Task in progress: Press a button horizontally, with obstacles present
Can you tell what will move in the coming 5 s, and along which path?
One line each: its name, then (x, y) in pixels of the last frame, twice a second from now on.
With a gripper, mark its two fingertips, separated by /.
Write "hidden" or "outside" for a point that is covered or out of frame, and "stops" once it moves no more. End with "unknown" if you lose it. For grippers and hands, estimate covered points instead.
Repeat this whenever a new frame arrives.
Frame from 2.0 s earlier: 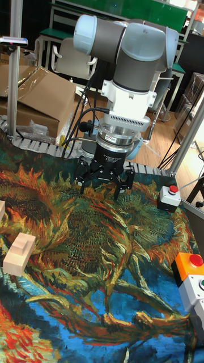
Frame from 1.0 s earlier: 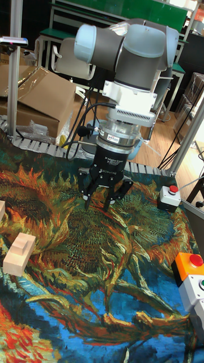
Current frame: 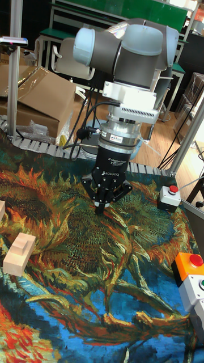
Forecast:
black two-finger robot gripper: (97, 213)/(101, 214) (99, 215)/(103, 215) (95, 204)/(98, 204) (94, 200)/(97, 201) (95, 201)/(98, 202) (94, 201)/(97, 202) (82, 203)/(85, 203) (63, 205)/(66, 205) (43, 203)/(46, 204) (39, 202)/(43, 202) (37, 204)/(40, 204)

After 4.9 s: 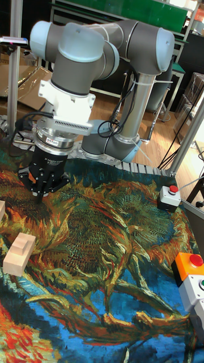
black two-finger robot gripper: (37, 203)/(40, 204) (38, 205)/(41, 206) (35, 208)/(38, 209) (10, 213)/(13, 213) (2, 215)/(5, 216) outside outside outside outside outside outside

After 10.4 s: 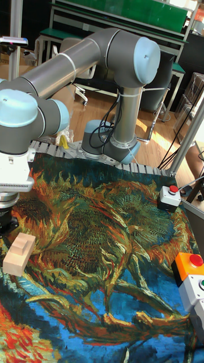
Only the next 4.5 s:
black two-finger robot gripper: outside outside (0, 221)/(0, 222) (9, 220)/(10, 221) (24, 219)/(26, 219) (39, 217)/(42, 218) (46, 216)/(49, 217) (51, 215)/(54, 216) (57, 213)/(61, 213) (64, 210)/(67, 211)

